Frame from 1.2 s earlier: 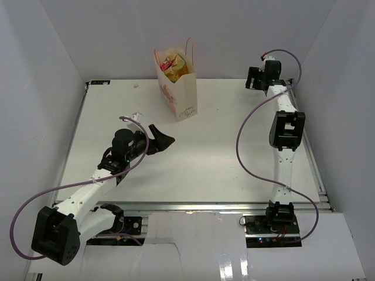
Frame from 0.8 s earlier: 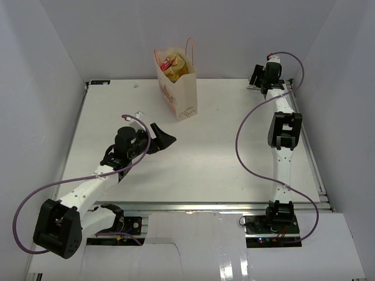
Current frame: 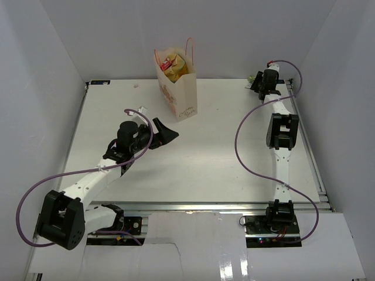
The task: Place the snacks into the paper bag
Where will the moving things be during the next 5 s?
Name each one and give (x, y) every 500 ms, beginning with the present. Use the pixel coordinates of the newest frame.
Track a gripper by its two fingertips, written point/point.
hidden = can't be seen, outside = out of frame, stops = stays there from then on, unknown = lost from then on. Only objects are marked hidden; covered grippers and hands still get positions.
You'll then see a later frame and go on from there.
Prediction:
small green snack packet: (253, 83) (255, 91) (257, 103) (257, 109) (259, 113) (262, 117) (262, 119) (245, 128) (224, 139) (218, 141) (217, 141)
robot's left gripper: (166, 138)/(178, 134) (165, 136)/(177, 132) (163, 135)/(175, 133) (162, 137)/(173, 135) (162, 138)/(173, 135) (163, 138)/(174, 136) (165, 137)/(175, 135) (190, 144)/(199, 140) (207, 144)/(212, 137) (209, 143)/(213, 138) (212, 141)/(212, 141)
robot's right gripper: (254, 85)/(260, 87) (258, 96)/(261, 97) (256, 110)/(259, 111) (255, 87)/(271, 87) (250, 102)/(266, 103) (255, 107)/(262, 107) (257, 111)/(258, 111) (239, 119)/(239, 119) (211, 131)/(211, 131) (205, 133)/(206, 133) (204, 130)/(204, 130)

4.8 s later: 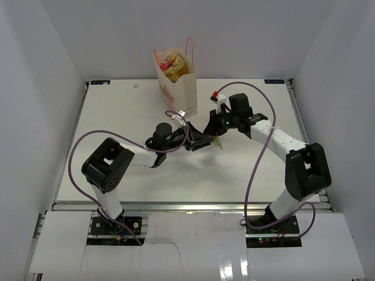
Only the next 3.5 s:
small green snack packet: (217, 142) (216, 140) (207, 118) (182, 57) (189, 65) hidden hidden hidden
robot's left gripper: (210, 143)/(212, 139) (211, 143)/(211, 142) (206, 127)/(207, 127) (184, 66)/(185, 66) (185, 72)/(186, 72) (183, 72)/(195, 71) (170, 78)/(187, 78) (144, 140)/(161, 141)
robot's right gripper: (204, 132)/(204, 132) (202, 131)/(205, 129) (212, 106)/(221, 96) (237, 104)/(248, 97) (240, 113)/(251, 106) (240, 115)/(251, 109) (248, 118)/(262, 113) (266, 116)/(285, 111)

